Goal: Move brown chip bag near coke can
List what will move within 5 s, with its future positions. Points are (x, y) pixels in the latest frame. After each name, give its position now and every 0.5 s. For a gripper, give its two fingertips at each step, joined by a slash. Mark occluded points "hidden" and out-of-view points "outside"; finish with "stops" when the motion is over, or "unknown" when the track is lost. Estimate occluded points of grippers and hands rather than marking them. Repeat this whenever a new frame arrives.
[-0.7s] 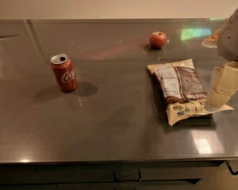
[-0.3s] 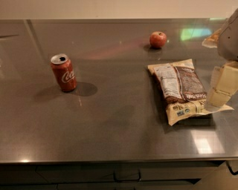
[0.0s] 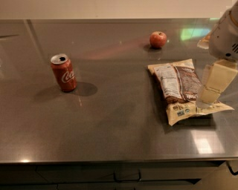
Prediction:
brown chip bag: (182, 91) (182, 91) (182, 91) (182, 91) (182, 91) (182, 91) (182, 91) (183, 91) (184, 91) (184, 88) (179, 84)
robot gripper: (201, 106)/(199, 45) (184, 100)/(197, 50) (170, 94)/(199, 57) (160, 90)/(202, 65) (155, 86)/(205, 72) (155, 86)/(206, 74) (155, 87)/(204, 75) (157, 87)/(199, 78) (164, 88)/(190, 82) (167, 85)/(185, 81) (166, 81)/(177, 78)

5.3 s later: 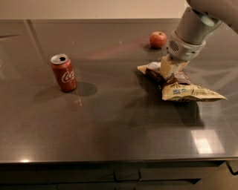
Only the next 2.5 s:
brown chip bag: (177, 82) (159, 81) (141, 81) (128, 81) (121, 81) (114, 82)
robot gripper: (165, 78)/(171, 76) (148, 78)/(154, 75) (131, 77)/(136, 75) (117, 78)/(122, 75) (110, 79)/(115, 76) (102, 80)/(107, 77)

